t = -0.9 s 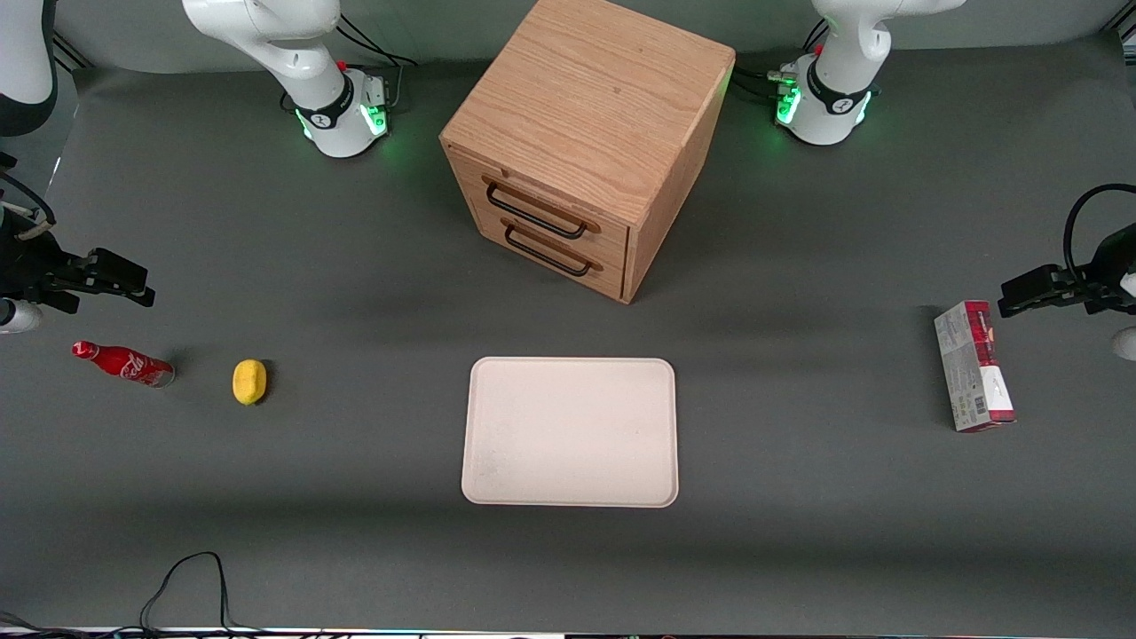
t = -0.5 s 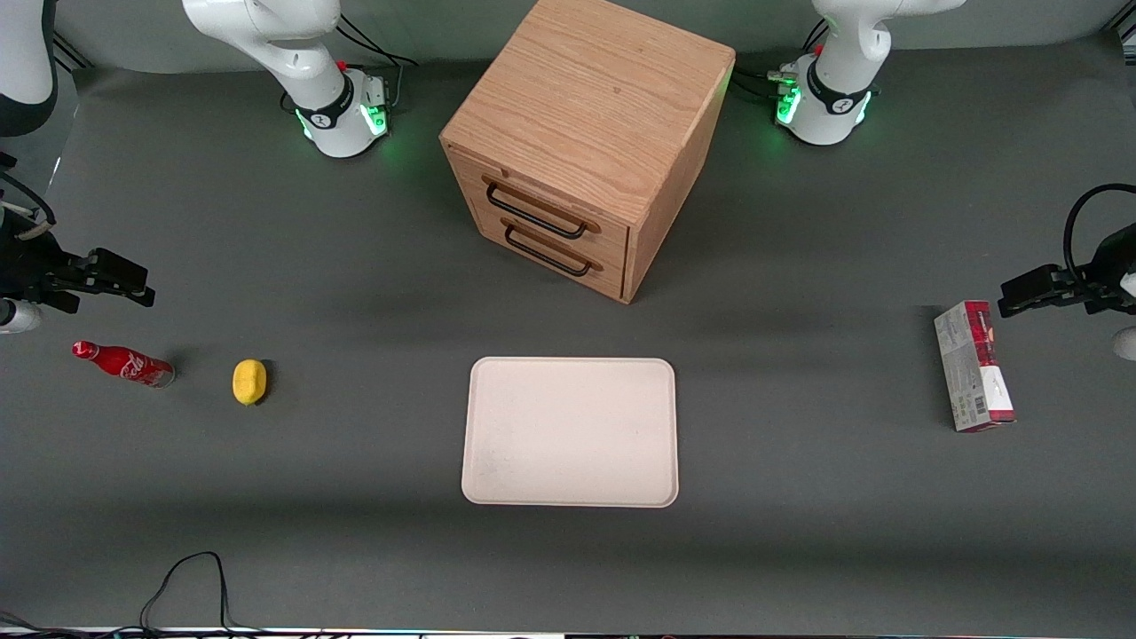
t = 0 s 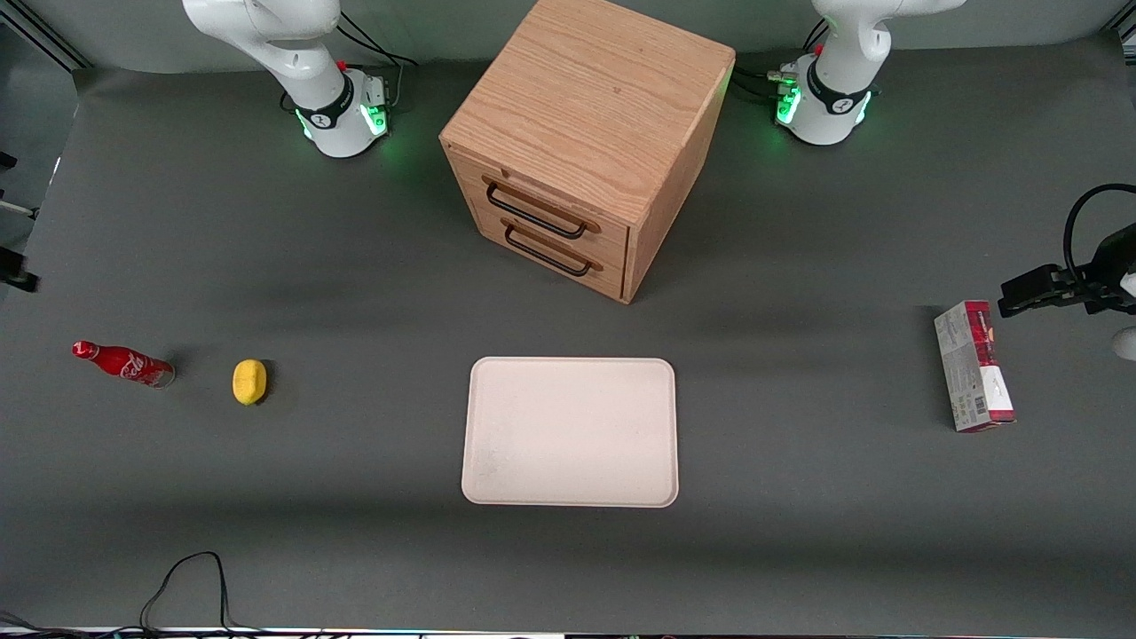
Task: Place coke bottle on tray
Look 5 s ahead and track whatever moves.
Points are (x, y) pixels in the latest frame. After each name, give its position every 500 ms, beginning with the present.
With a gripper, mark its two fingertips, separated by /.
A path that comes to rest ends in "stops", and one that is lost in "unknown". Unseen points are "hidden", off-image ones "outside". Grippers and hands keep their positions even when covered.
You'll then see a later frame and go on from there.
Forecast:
red coke bottle: (128, 364) (128, 364) (128, 364) (128, 364) (128, 364) (128, 364) (128, 365) (120, 371) (84, 358) (40, 340) (119, 334)
gripper: outside/(32, 286) outside outside/(43, 313) (33, 340)/(83, 332) (62, 348)/(109, 342) (70, 350)/(117, 343) (93, 353)/(110, 351) (90, 357)/(106, 354) outside/(8, 336) outside (63, 336)/(89, 325)

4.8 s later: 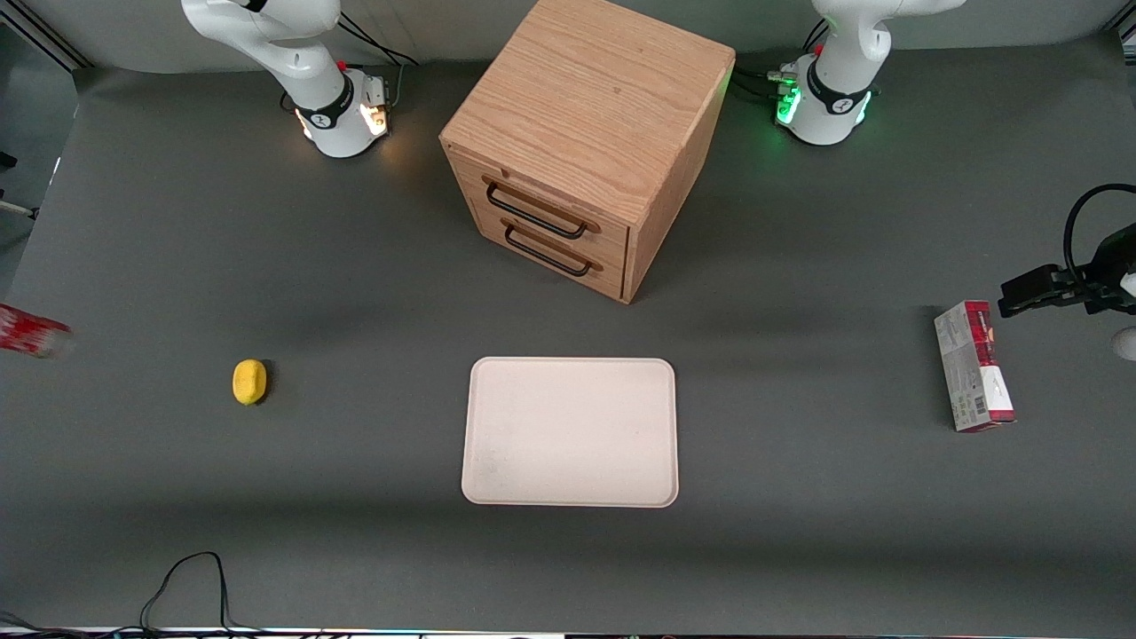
red coke bottle: (18, 330) (224, 337) (428, 345) (455, 420) (481, 463) stops
gripper: outside (209, 342)/(234, 331) (400, 325)/(423, 314) (430, 400)/(452, 392) (464, 447)/(483, 439) (470, 447)/(488, 440) (448, 445)/(501, 426) (357, 359)/(424, 335) (218, 311)/(288, 298) (134, 289)/(199, 280) (110, 288)/(175, 284)

